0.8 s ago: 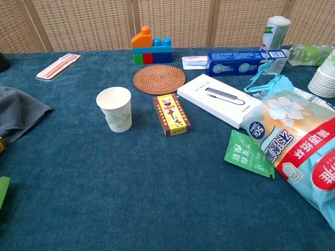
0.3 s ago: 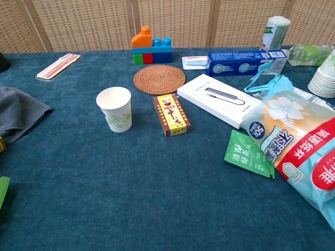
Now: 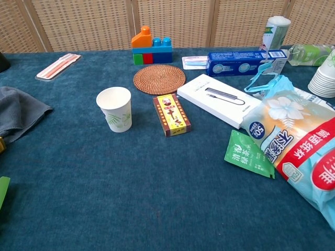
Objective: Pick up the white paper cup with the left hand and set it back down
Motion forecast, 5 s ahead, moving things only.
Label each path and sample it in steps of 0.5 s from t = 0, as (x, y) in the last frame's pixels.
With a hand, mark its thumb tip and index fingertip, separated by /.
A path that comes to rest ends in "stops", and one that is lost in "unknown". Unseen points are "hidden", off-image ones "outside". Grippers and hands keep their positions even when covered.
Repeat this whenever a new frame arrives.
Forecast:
white paper cup with floral print: (116, 109) (116, 109) (116, 109) (116, 109) (116, 110) (106, 102) (86, 101) (95, 109) (106, 119) stops
silver five-fingered robot hand: outside (18, 112)/(51, 67) (68, 115)/(96, 76) (100, 117)/(124, 81) (114, 116)/(132, 89) (107, 106)/(125, 86) (83, 109)/(107, 93) (91, 119)/(118, 107) (100, 125)/(137, 104) (91, 120)/(124, 92) (69, 122)/(98, 94)

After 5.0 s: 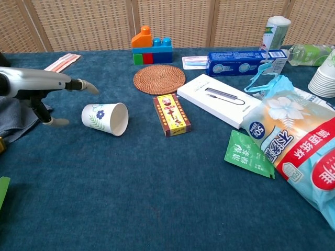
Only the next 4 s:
white paper cup with floral print: (106, 119) (106, 119) (104, 115) (97, 95) (92, 93) (93, 105) (98, 120) stops
silver five-fingered robot hand: (69, 122)/(98, 94) (80, 124)/(102, 100) (88, 119)/(105, 100) (80, 96)/(102, 81) (74, 88)/(102, 80) (72, 98)/(108, 90) (68, 103)/(123, 87) (54, 90)/(99, 63) (15, 84)/(48, 41)

